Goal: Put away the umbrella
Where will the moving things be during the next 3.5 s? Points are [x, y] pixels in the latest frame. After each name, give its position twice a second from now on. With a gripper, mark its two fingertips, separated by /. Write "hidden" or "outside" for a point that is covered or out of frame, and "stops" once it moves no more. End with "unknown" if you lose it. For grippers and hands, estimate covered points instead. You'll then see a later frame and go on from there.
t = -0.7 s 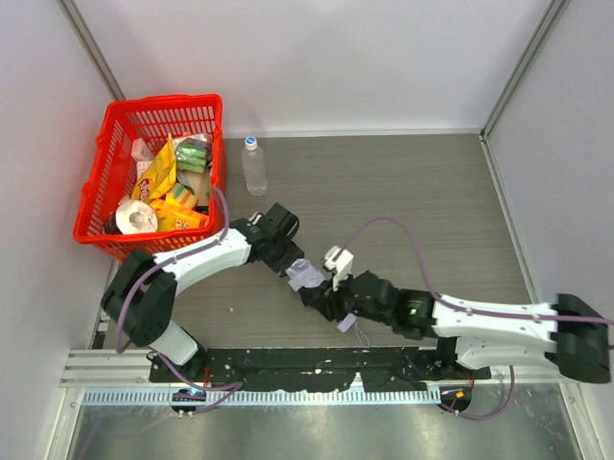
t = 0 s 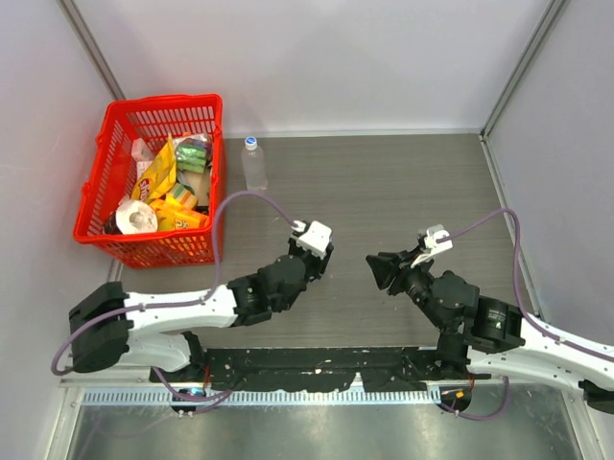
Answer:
folded lavender umbrella: hidden hidden [317, 264] [326, 268] [359, 232] [392, 196] [412, 167] [422, 169]
robot's left gripper: [316, 234]/[329, 241] [307, 246]/[320, 250] [317, 240]/[328, 243] [316, 254]/[327, 252] [276, 210]/[303, 205] [279, 235]/[303, 235] [296, 254]/[313, 253] [296, 254]/[311, 253]
robot's right gripper: [367, 257]/[376, 253] [361, 268]/[371, 264] [325, 293]/[345, 279] [311, 281]/[318, 275] [332, 277]/[337, 275] [383, 203]/[388, 206] [412, 168]/[415, 173] [421, 170]/[426, 181]

